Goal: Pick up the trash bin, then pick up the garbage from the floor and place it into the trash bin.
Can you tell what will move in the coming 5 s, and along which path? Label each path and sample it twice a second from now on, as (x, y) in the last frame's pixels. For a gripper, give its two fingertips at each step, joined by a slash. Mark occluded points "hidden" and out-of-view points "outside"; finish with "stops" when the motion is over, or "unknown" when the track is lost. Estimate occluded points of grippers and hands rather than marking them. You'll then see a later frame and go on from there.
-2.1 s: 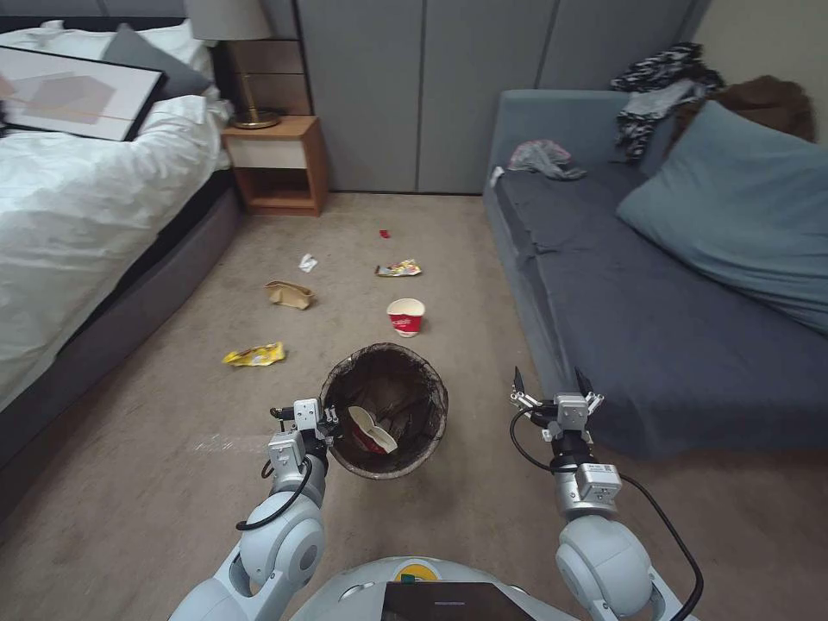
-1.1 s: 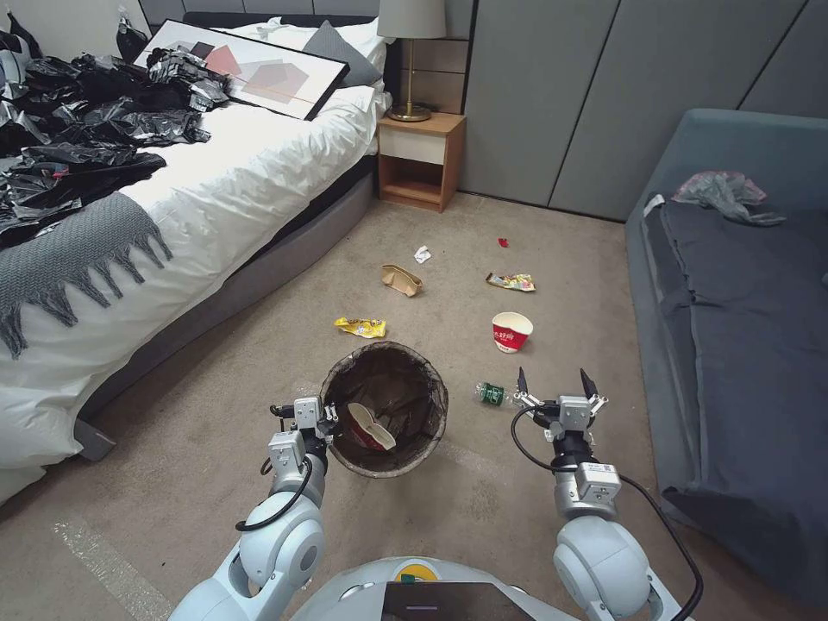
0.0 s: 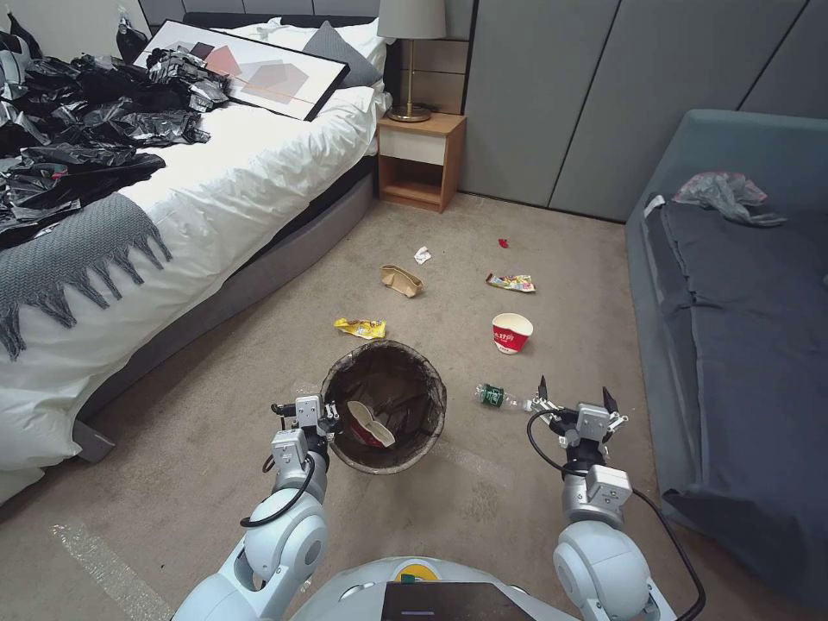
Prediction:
clear plastic bottle with green label: (503, 398) (512, 428) (520, 458) stops
red and white paper bowl: (511, 332) (519, 354) (528, 375) stops
robot's right gripper: (603, 388)/(544, 376) (601, 386)/(542, 374) (601, 380)/(543, 369) (603, 370)/(545, 365) (582, 349)/(535, 363) (558, 357)/(523, 384) (528, 382)/(504, 413) (512, 399)/(492, 431) (509, 407)/(491, 439) (508, 426)/(491, 459) (512, 425)/(495, 457)

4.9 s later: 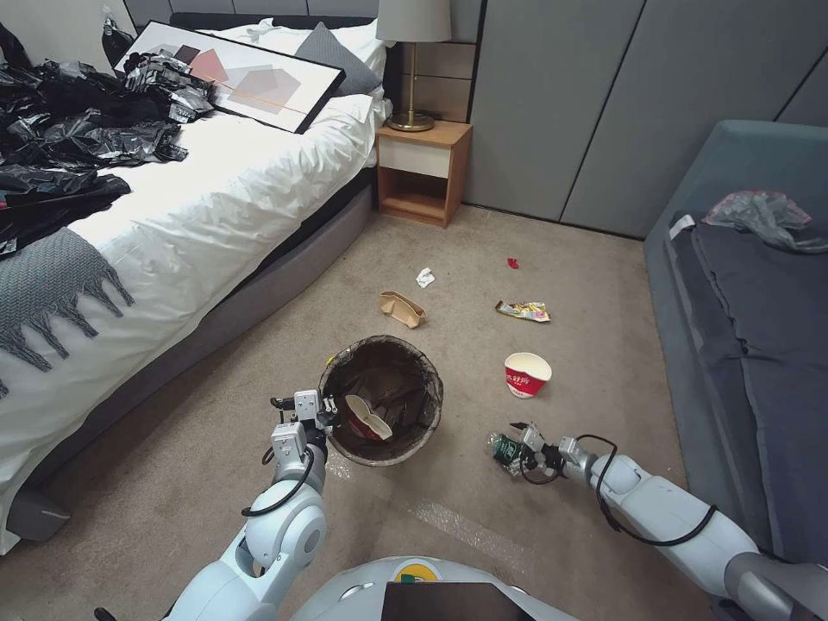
clear plastic bottle with green label: (517, 457) (515, 454) (515, 448) (521, 407) (524, 338) (506, 304) (468, 317) (442, 338) (417, 360) (397, 382) (386, 405)
crushed red paper cup: (367, 418) (366, 418) (366, 419) (370, 423) (377, 427) stops
robot's left gripper: (330, 384)/(332, 384) (329, 383)/(331, 383) (330, 383)/(331, 383) (331, 385)/(332, 385) (337, 390)/(338, 390) (340, 391)/(342, 391) stops
robot's right gripper: (511, 427)/(495, 459) (502, 432)/(491, 454) (498, 440)/(492, 451) (500, 430)/(493, 440) (513, 358)/(503, 364) (518, 278)/(504, 283) (461, 299)/(446, 310) (421, 335)/(409, 349) (401, 344)/(389, 358) (397, 349)/(380, 370) (404, 346)/(367, 391)

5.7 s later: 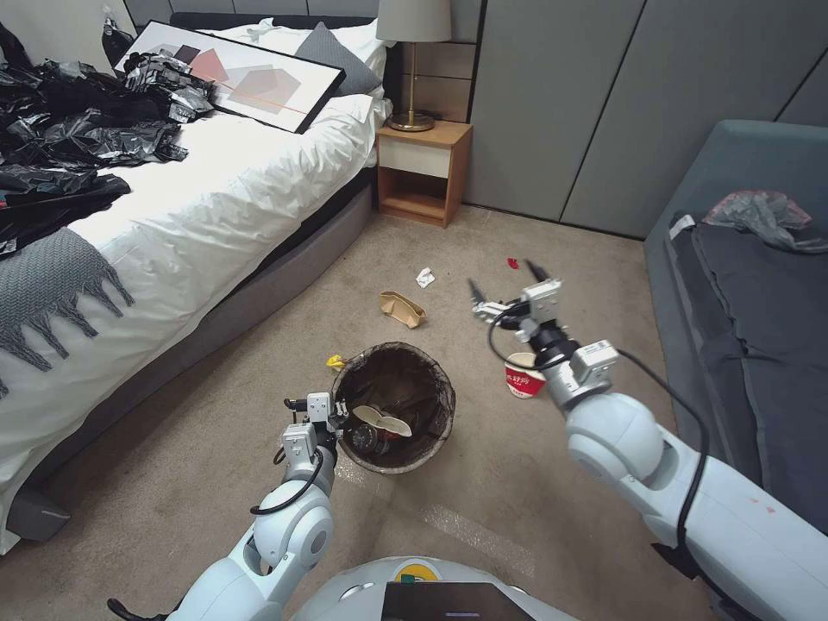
red and white paper bowl: (527, 374) (527, 374) (527, 374) (527, 374) (529, 384) (535, 402) (541, 420) (547, 438) (553, 453) (559, 468) (561, 474)
robot's right gripper: (515, 263)/(461, 283) (605, 284)/(544, 286) (612, 341)/(551, 341) (610, 361)/(549, 358) (609, 358)/(548, 354) (609, 357)/(548, 353) (609, 354)/(548, 351) (607, 355)/(546, 351) (605, 355)/(545, 351) (608, 351)/(547, 347) (616, 334)/(556, 337)

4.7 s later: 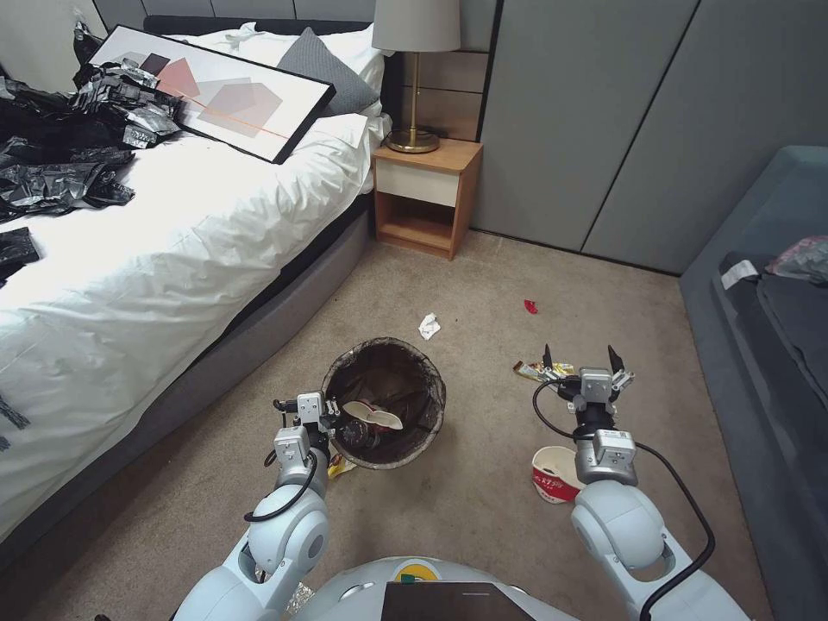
robot's right gripper: (610, 347)/(549, 344) (615, 330)/(557, 336) (588, 341)/(543, 359) (584, 379)/(545, 401) (576, 406)/(542, 431) (564, 422)/(532, 450) (548, 432)/(518, 462) (543, 449)/(513, 479) (545, 462)/(514, 491) (553, 465)/(522, 492) (552, 467)/(521, 494)

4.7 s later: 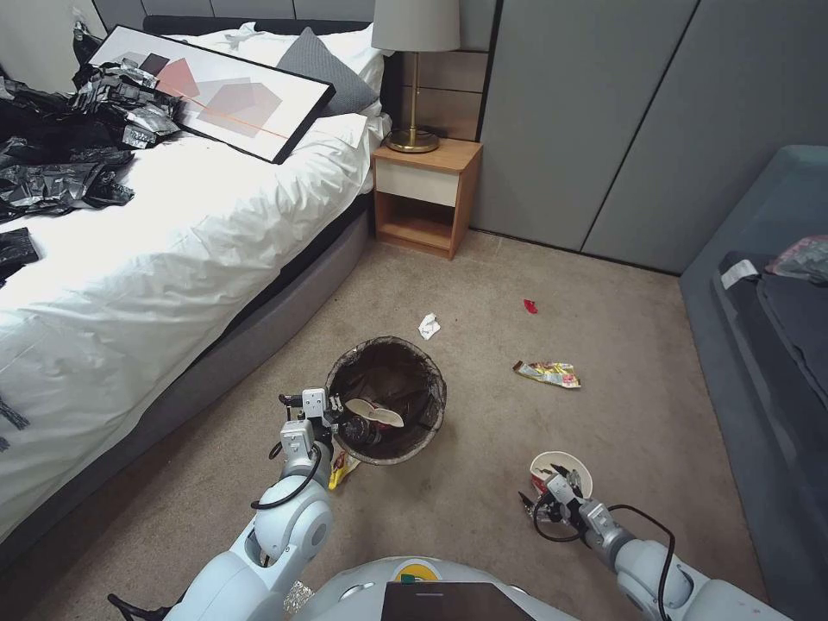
round trash bin with dark liner: (386, 400) (384, 398) (383, 397) (385, 398) (387, 400) (393, 406) (401, 413) (404, 417) (405, 417) (405, 413) (405, 407)
clear plastic bottle with green label: (365, 430) (364, 427) (362, 426) (364, 427) (365, 428) (369, 435) (375, 443) (378, 446) (379, 445) (379, 440) (377, 433)
red and white paper bowl: (560, 477) (559, 479) (554, 480) (556, 466) (559, 453) (559, 360) (528, 295) (479, 302) (431, 347) (417, 379) (418, 404)
crushed red paper cup: (374, 414) (374, 411) (373, 410) (375, 411) (376, 413) (382, 420) (388, 428) (391, 430) (392, 430) (393, 426) (393, 421)
robot's left gripper: (337, 382)/(338, 382) (336, 380)/(338, 380) (336, 379)/(337, 379) (336, 380)/(338, 379) (338, 381)/(339, 381) (344, 387)/(345, 386) (353, 393)/(355, 393) (357, 396)/(358, 396) (357, 396)/(359, 396) (357, 392)/(358, 392) (356, 387)/(357, 387)
robot's right gripper: (553, 467)/(522, 494) (548, 469)/(521, 492) (534, 471)/(523, 480) (530, 475)/(530, 475) (534, 439)/(533, 439) (537, 335)/(537, 335) (511, 260)/(510, 260) (471, 265)/(470, 265) (449, 283)/(449, 283) (396, 367)/(396, 367) (399, 373)/(387, 386)

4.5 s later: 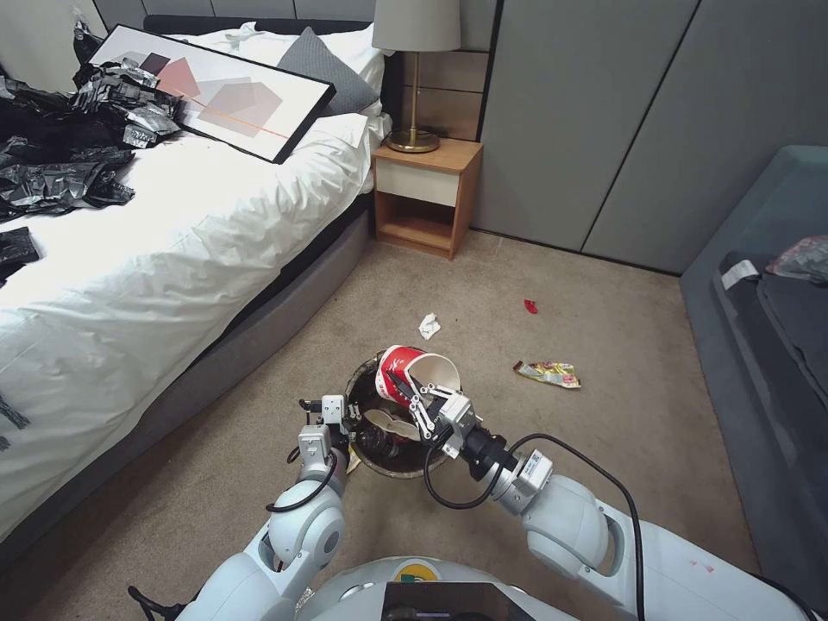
red and white paper bowl: (417, 379) (418, 404) (417, 420) (413, 422) stops
robot's left gripper: (357, 392)/(358, 392) (356, 387)/(357, 387) (356, 384)/(357, 384) (355, 386)/(356, 386) (354, 387)/(355, 387) (344, 387)/(345, 386) stops
robot's right gripper: (396, 367)/(396, 367) (399, 373)/(387, 386) (421, 363)/(387, 402) (464, 317)/(416, 350) (504, 291)/(451, 311) (617, 312)/(557, 310) (627, 353)/(567, 348) (607, 362)/(550, 357) stops

